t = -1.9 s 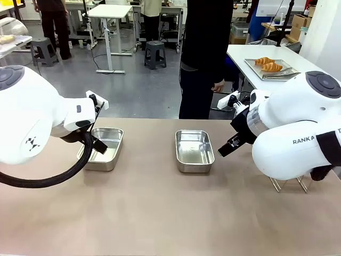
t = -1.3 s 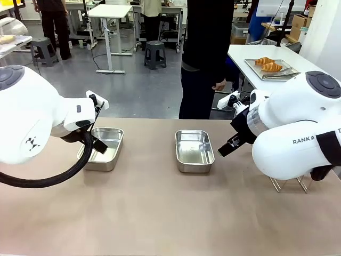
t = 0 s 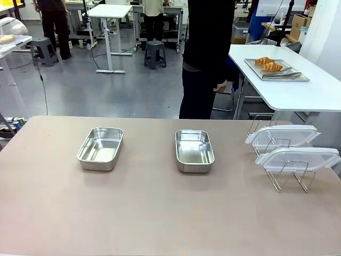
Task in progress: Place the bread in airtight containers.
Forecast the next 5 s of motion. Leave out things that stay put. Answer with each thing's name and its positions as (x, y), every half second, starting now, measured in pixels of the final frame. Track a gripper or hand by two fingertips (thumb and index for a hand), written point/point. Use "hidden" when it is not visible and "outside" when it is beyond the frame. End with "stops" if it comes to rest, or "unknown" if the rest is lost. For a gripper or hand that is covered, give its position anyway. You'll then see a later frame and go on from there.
golden croissant: (272, 67) (272, 67) (272, 67) (272, 67) hidden (269, 63) (255, 55) (219, 57) (180, 59) (158, 59) (148, 63)
golden croissant: (264, 62) (264, 62) (264, 62) (264, 62) hidden (264, 58) (252, 51) (232, 55) (201, 59) (182, 60) (175, 65)
metal baking tray: (276, 70) (276, 70) (276, 70) (276, 70) (276, 70) (273, 69) (257, 59) (222, 61) (183, 62) (158, 63) (146, 68)
metal serving tongs: (282, 74) (282, 74) (282, 74) (282, 74) (282, 74) (278, 72) (258, 63) (205, 61) (159, 58) (132, 58) (117, 62)
hand on the left: (214, 90)/(219, 92) (213, 90)/(219, 92) (214, 90)/(220, 92) (217, 90)/(223, 92) (273, 78)/(271, 82) (278, 75)/(274, 81) (251, 64)/(248, 70) (194, 59)/(194, 66) (147, 56)/(145, 63) (121, 55)/(118, 61) (109, 59)/(105, 64)
hand on the right: outside outside outside outside outside outside (246, 46)/(249, 45) (235, 51)/(240, 54) (209, 55)/(212, 59) (193, 57)/(196, 61) (188, 63)/(190, 68)
robot's left gripper: outside (10, 107)/(13, 100) (3, 106)/(6, 99) stops
robot's right gripper: outside (340, 102)/(339, 105) outside stops

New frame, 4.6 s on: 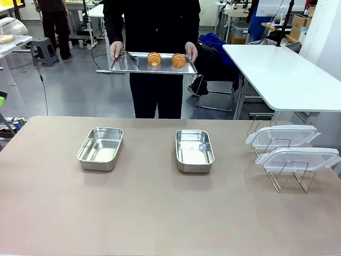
golden croissant: (154, 59) (146, 65) (146, 72) (149, 78) (154, 78) (160, 72) (157, 69) stops
golden croissant: (178, 61) (174, 67) (175, 74) (180, 79) (185, 80) (189, 74) (186, 70) (185, 68) stops
metal baking tray: (153, 63) (145, 69) (144, 78) (147, 83) (151, 84) (157, 78) (155, 74) stops
metal serving tongs: (127, 59) (115, 63) (112, 72) (113, 78) (117, 78) (126, 72) (125, 70) stops
hand on the left: (117, 55)/(113, 61) (107, 60)/(102, 65) (102, 68)/(97, 73) (102, 74)/(98, 78) (108, 74)/(103, 78) (116, 67)/(113, 71) (115, 65)/(111, 69) (115, 64)/(110, 70) (116, 63)/(110, 70) stops
hand on the right: (190, 58)/(193, 62) (187, 64)/(190, 69) (190, 71)/(193, 76) (194, 75)/(198, 80) (200, 76)/(204, 81) (205, 73)/(208, 80) (202, 69)/(204, 75) (200, 67)/(204, 73) stops
robot's left gripper: (4, 107)/(7, 99) (4, 107)/(7, 99) (4, 107)/(7, 99) (4, 107)/(7, 99) (9, 106)/(11, 98) (59, 96)/(45, 95) (68, 101)/(45, 104) (71, 109)/(47, 114) (80, 114)/(57, 118) (95, 129)/(72, 129) (100, 143)/(78, 142)
robot's right gripper: outside outside outside outside (340, 101)/(338, 103) (287, 80)/(270, 79) (248, 114)/(225, 113) (241, 119)/(218, 117) (234, 125)/(211, 125) (222, 133)/(199, 135) (221, 146)/(199, 148)

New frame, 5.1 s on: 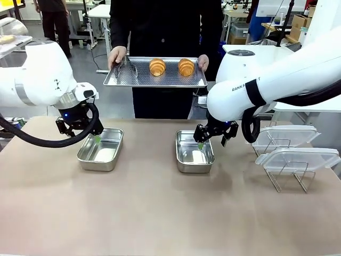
stainless steel container: (101, 149) (101, 149) (101, 149) (99, 147) (101, 121) (99, 108) stops
stainless steel container: (194, 151) (195, 151) (196, 152) (198, 151) (201, 130) (209, 116) stops
golden croissant: (157, 67) (156, 66) (155, 66) (156, 66) (156, 66) (156, 64) (155, 64) (152, 66) (151, 68) (133, 85) (110, 104)
metal serving tongs: (126, 68) (124, 67) (123, 67) (124, 67) (124, 67) (124, 65) (123, 61) (129, 58) (144, 59) (130, 70) (109, 83)
hand on the left: (117, 62)/(110, 69) (116, 61)/(109, 69) (116, 61)/(108, 68) (116, 61)/(108, 69) (119, 57)/(108, 68) (124, 55)/(109, 64) (132, 53)/(113, 60) (135, 54)/(121, 57) (145, 51)/(135, 57) (133, 61)/(121, 64) (116, 73)/(101, 74)
robot's left gripper: (100, 145)/(78, 144) (92, 149)/(85, 149) (89, 150)/(87, 150) (89, 148)/(88, 148) (90, 125)/(89, 125) (87, 109)/(85, 109) stops
robot's right gripper: (221, 148)/(199, 150) (215, 154)/(209, 154) (212, 154)/(210, 154) (212, 153)/(210, 153) (215, 133)/(214, 133) (225, 116)/(223, 116) stops

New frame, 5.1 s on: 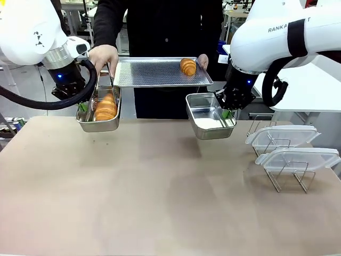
stainless steel container: (99, 109) (99, 109) (98, 113) (98, 134) (100, 143) (102, 148) (104, 153) stops
golden croissant: (106, 108) (106, 110) (105, 115) (105, 134) (107, 144) (108, 149) (110, 155) stops
golden croissant: (188, 67) (186, 68) (180, 65) (171, 64) (171, 65) (174, 66) (177, 67) (179, 62) (193, 83) (206, 111) (205, 117)
metal baking tray: (161, 72) (158, 73) (152, 70) (143, 68) (143, 70) (146, 73) (149, 76) (154, 73) (159, 71) stops
metal serving tongs: (104, 86) (111, 68) (119, 62) (116, 64) (129, 62) (147, 60) (166, 59) (170, 53) (182, 69) (194, 83) (177, 70)
hand on the left: (113, 76)/(97, 76) (120, 61)/(102, 65) (125, 59)/(111, 65) (119, 59)/(106, 66) (130, 57)/(119, 63) (146, 54)/(137, 61) (163, 52)/(155, 58) (165, 45)/(157, 53) (177, 55)/(170, 66) (188, 66)/(181, 78) (172, 57)/(164, 68)
hand on the right: (202, 65)/(205, 70) (201, 66)/(204, 71) (194, 64)/(197, 68) (183, 63)/(187, 67) (184, 63)/(188, 67) (187, 64)/(191, 68) (191, 65)/(194, 69) (195, 64)/(199, 68) (198, 61)/(202, 65) stops
robot's left gripper: (87, 112)/(86, 112) (87, 112)/(86, 112) (87, 114)/(85, 115) (86, 137)/(84, 138) (90, 151)/(89, 151) (96, 156)/(90, 157) (100, 148)/(86, 149) (88, 101)/(70, 105) (25, 87)/(22, 88) (19, 96)/(18, 93) (19, 96)/(18, 93)

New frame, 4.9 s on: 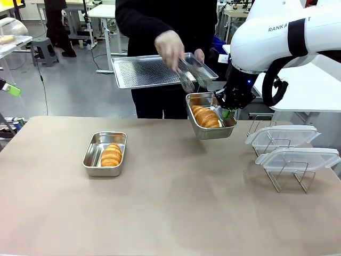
stainless steel container: (210, 116) (210, 118) (204, 127) (199, 142) (202, 147) (204, 149) stops
golden croissant: (205, 117) (204, 119) (199, 128) (195, 143) (198, 148) (199, 150) stops
metal baking tray: (162, 71) (159, 71) (146, 71) (153, 70) (168, 62) (200, 57) (223, 48) (231, 35) (248, 42) (270, 63) (272, 67)
metal serving tongs: (190, 74) (133, 60) (114, 67) (123, 66) (137, 59) (187, 58) (217, 58) hidden hidden (275, 66) (278, 71)
hand on the left: (183, 58)/(175, 70) (135, 56)/(124, 63) (118, 63)/(106, 70) (123, 61)/(112, 68) (136, 50)/(121, 56) (180, 56)/(172, 64) (215, 55)/(211, 64) (234, 41)/(231, 50) (255, 48)/(252, 56) (277, 68)/(273, 75) (281, 74)/(278, 81)
hand on the right: (199, 59)/(203, 63) (195, 61)/(198, 65) (183, 61)/(187, 65) (188, 60)/(191, 64) (201, 52)/(205, 55) (213, 43)/(211, 46) (222, 34)/(217, 37) (230, 27)/(225, 29) outside outside outside
robot's right gripper: (225, 117)/(224, 117) (225, 117)/(224, 117) (216, 130)/(215, 130) (213, 146)/(212, 146) (216, 150)/(215, 150) (219, 153)/(214, 153) (227, 144)/(213, 143) (232, 96)/(211, 94) (249, 69)/(236, 71) (285, 91)/(287, 99) (285, 94)/(288, 102)

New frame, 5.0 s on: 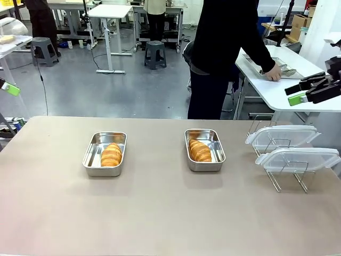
translucent plastic lid: (298, 159) (298, 159) (298, 159) (298, 159) (298, 159) (298, 159) (298, 159) (298, 158) (298, 153) (304, 129) (319, 84)
translucent plastic lid: (283, 137) (283, 137) (283, 137) (283, 137) (283, 137) (283, 137) (282, 136) (282, 136) (280, 134) (278, 132) (277, 131)
metal wire rack: (280, 156) (280, 156) (280, 156) (280, 156) (280, 156) (280, 156) (280, 156) (279, 155) (278, 152) (276, 149) (276, 149)
hand on the left: (281, 74)/(278, 81) (281, 74)/(278, 81) (254, 78)/(255, 82) (228, 82)/(231, 84) (223, 89)/(228, 91) (225, 95)/(230, 98) (213, 89)/(215, 94) (198, 81)/(197, 87) (173, 76)/(171, 83) (142, 78)/(141, 84) (139, 81)/(137, 87)
hand on the right: outside outside outside outside outside outside outside outside (215, 70)/(214, 76) (201, 76)/(200, 81) (196, 85)/(194, 90)
robot's right gripper: (285, 94)/(288, 102) (286, 94)/(289, 102) (286, 95)/(289, 103) (299, 114)/(312, 130) (307, 129)/(329, 149) (304, 142)/(324, 164) (304, 145)/(315, 159) (303, 147)/(310, 157) (306, 151)/(309, 154) (313, 125)/(315, 128) outside

